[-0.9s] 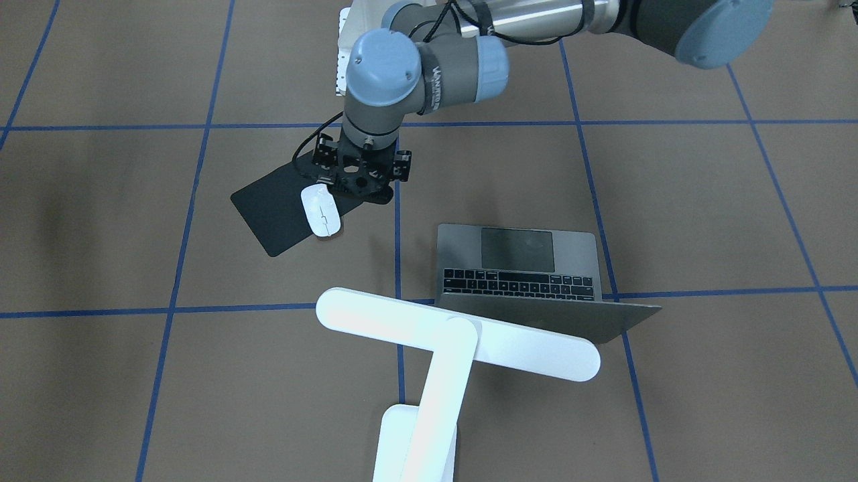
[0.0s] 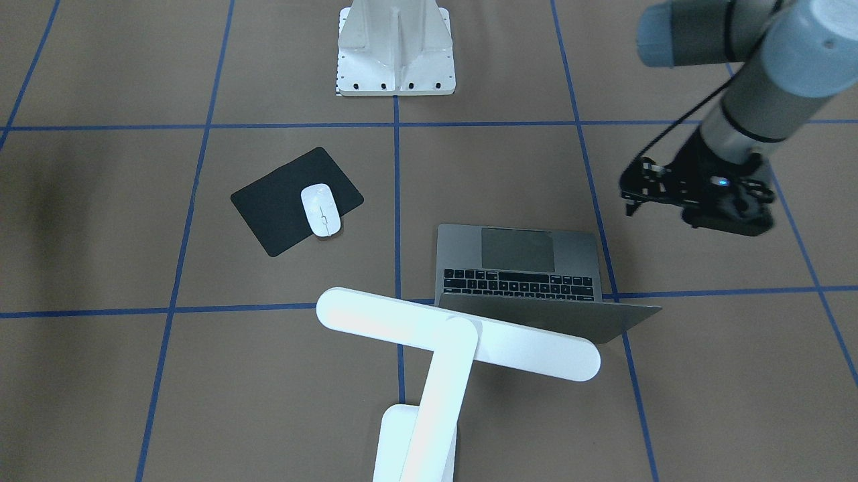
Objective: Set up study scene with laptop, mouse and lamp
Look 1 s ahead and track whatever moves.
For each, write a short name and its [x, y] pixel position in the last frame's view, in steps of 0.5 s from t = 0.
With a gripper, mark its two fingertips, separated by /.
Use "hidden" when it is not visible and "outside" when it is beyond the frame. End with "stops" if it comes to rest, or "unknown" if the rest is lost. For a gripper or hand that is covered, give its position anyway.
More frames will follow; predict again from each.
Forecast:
robot's left gripper: [731, 231]/[671, 219] outside/[841, 232] outside/[851, 204]

